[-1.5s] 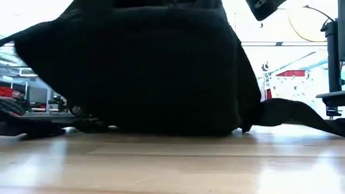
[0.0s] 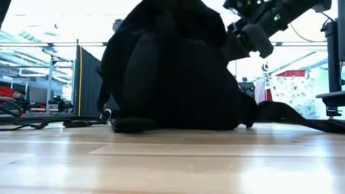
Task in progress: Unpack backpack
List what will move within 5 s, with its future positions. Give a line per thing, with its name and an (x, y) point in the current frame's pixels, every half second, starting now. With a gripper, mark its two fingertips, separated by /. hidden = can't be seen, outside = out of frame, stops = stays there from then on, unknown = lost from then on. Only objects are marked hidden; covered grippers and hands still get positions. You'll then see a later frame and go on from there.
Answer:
black backpack: (174, 69) (177, 78) (180, 87) (182, 92) stops
left gripper: outside outside (202, 73)/(197, 73) (206, 66)/(199, 66) (210, 40)/(199, 40) (196, 22)/(187, 23) (170, 9)/(168, 10) outside outside (129, 51)/(126, 54) (121, 46)/(114, 55)
right gripper: (209, 64)/(207, 61) (222, 76)/(219, 74) (234, 89)/(230, 87) (242, 93)/(238, 91) (243, 90)/(238, 88) (245, 59)/(246, 61) (247, 10)/(258, 17) outside outside (254, 6)/(266, 16) (255, 7)/(267, 17)

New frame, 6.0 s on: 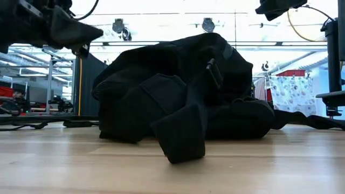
left gripper: (102, 32)/(86, 57) (102, 73)/(95, 77) (108, 63)/(100, 66) (103, 44)/(81, 60) (91, 36)/(73, 59) (84, 33)/(69, 58) (83, 35)/(69, 58) (86, 39)/(70, 61) (87, 44)/(71, 65) stops
right gripper: (256, 11)/(269, 20) (256, 12)/(269, 20) (256, 12)/(269, 20) (256, 12)/(269, 20) (257, 13)/(270, 22) (258, 13)/(270, 22) (257, 12)/(269, 20) (255, 9)/(268, 17) (254, 8)/(267, 16) (258, 19)/(270, 28) (262, 28)/(274, 40)

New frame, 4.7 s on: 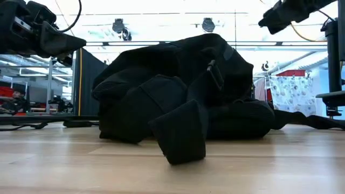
right gripper: (259, 24)/(272, 33) (264, 31)/(275, 45) (270, 39)/(279, 56) (275, 45)/(282, 65) (279, 44)/(285, 65) (279, 44)/(286, 66) (277, 45)/(286, 67) (275, 46)/(286, 69) (276, 45)/(286, 68) (275, 43)/(285, 66) (274, 46)/(286, 67)

